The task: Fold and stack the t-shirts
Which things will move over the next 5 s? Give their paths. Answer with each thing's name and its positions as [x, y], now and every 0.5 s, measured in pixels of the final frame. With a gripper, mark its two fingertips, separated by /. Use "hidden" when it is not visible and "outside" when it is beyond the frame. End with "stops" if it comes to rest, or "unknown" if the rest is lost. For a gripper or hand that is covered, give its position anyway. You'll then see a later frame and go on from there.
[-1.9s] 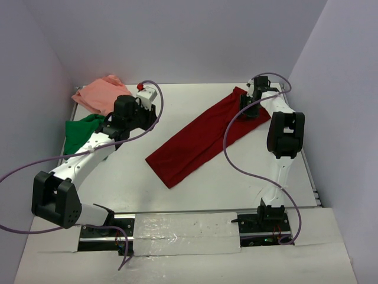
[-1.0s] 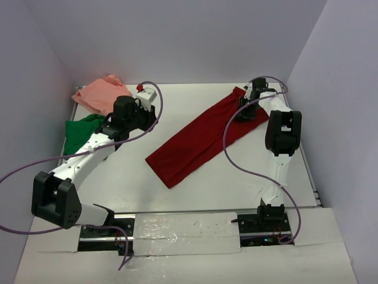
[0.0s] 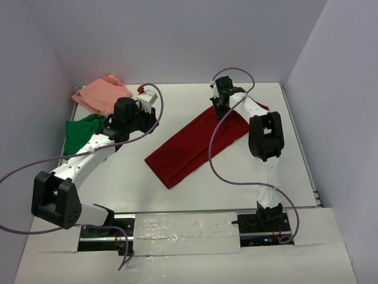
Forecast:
robot's right gripper: [218, 118]/[218, 118] [200, 122]/[208, 118] [228, 106]/[228, 106] [234, 114]/[234, 114] [229, 112]/[229, 112] [211, 115]/[211, 115] [239, 91]/[239, 91] [248, 115]/[248, 115] [241, 120]/[241, 120] [238, 117]/[238, 117] [204, 111]/[204, 111]

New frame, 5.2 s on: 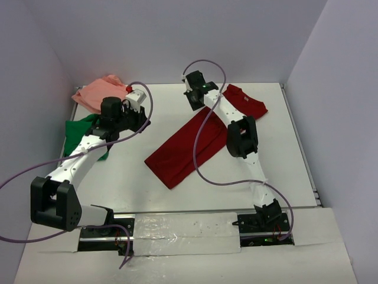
dark red t-shirt: [206, 135] [206, 135] [206, 135] [208, 135] [215, 141] [221, 160] stops
robot's left gripper: [148, 121]/[150, 122] [156, 129]/[156, 129] [164, 169]/[164, 169] [164, 164]/[164, 164] [186, 171]/[186, 171] [202, 215]/[202, 215] [201, 200]/[201, 201] [202, 152]/[207, 161] [173, 118]/[184, 126] [146, 102]/[159, 107] [143, 104]/[157, 109]
robot's right gripper: [196, 108]/[196, 108] [221, 95]/[233, 92] [237, 95]/[249, 94] [245, 89]/[258, 88] [249, 85]/[263, 85] [254, 75]/[269, 75] [244, 98]/[256, 98] [240, 115]/[240, 115] [236, 126]/[236, 126] [225, 117]/[225, 117] [222, 113]/[222, 113]

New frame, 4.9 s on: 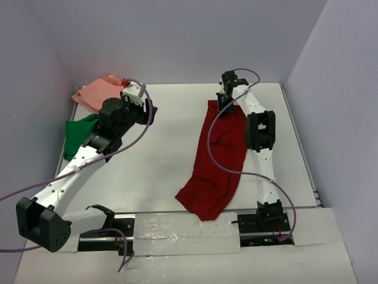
dark red t-shirt: [219, 160] [219, 160] [219, 160] [218, 159] [214, 152] [209, 144] stops
robot's left gripper: [143, 102]/[156, 107] [142, 104]/[155, 109] [144, 108]/[156, 112] [146, 111]/[157, 115] [146, 111]/[157, 116] [145, 110]/[157, 115] [150, 117]/[160, 121] [163, 133]/[170, 139] [181, 148]/[187, 153] [199, 124]/[205, 128] [206, 127]/[211, 130]
robot's right gripper: [219, 117]/[219, 117] [223, 88]/[223, 88] [230, 100]/[230, 100] [231, 140]/[231, 140] [225, 137]/[225, 137] [214, 109]/[214, 109] [217, 117]/[227, 115] [226, 109]/[237, 106] [232, 128]/[243, 125] [235, 131]/[246, 127] [241, 129]/[252, 127]

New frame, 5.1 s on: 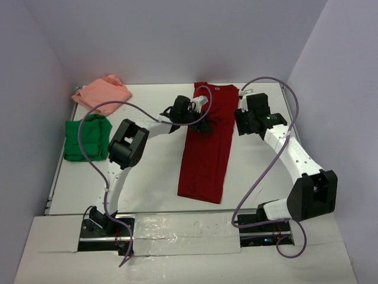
robot's left gripper: [206, 128]/[212, 130] [210, 129]/[215, 131] [212, 130]/[217, 132] [214, 132]/[217, 133] [216, 135]/[216, 135] [213, 137]/[213, 137] [206, 134]/[206, 134] [201, 134]/[208, 135] [186, 128]/[196, 133] [147, 132]/[159, 137] [130, 128]/[143, 130]
robot's right gripper: [241, 129]/[252, 127] [241, 129]/[252, 127] [240, 130]/[251, 127] [240, 130]/[251, 127] [240, 130]/[251, 127] [240, 129]/[251, 126] [239, 129]/[250, 126] [238, 130]/[250, 127] [227, 140]/[234, 138] [203, 172]/[208, 162] [199, 189]/[201, 174]

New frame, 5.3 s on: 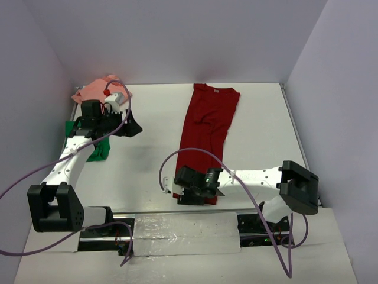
dark red t-shirt: [204, 143] [204, 143] [204, 143] [204, 143] [204, 143] [205, 142] [206, 137] [207, 132] [208, 127] [209, 122] [209, 120]
robot's right gripper: [194, 198]/[195, 183] [193, 204]/[193, 189] [192, 204]/[192, 190] [186, 194]/[188, 181] [191, 198]/[193, 184] [200, 195]/[200, 195] [200, 194]/[200, 194] [203, 173]/[203, 173] [205, 149]/[205, 149] [206, 130]/[206, 130] [213, 121]/[213, 121]

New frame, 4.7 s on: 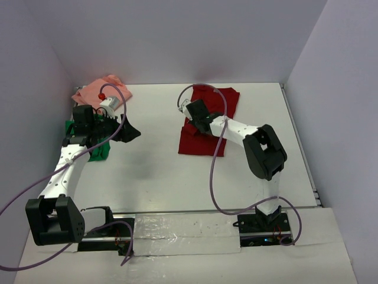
robot's right gripper: [208, 124]/[208, 124] [219, 119]/[219, 119] [213, 123]/[222, 115] [206, 114]/[216, 106] [199, 120]/[205, 115] [200, 125]/[208, 117] [200, 111]/[208, 103] [205, 102]/[214, 96] [200, 108]/[209, 102] [200, 112]/[208, 107] [205, 113]/[205, 113]

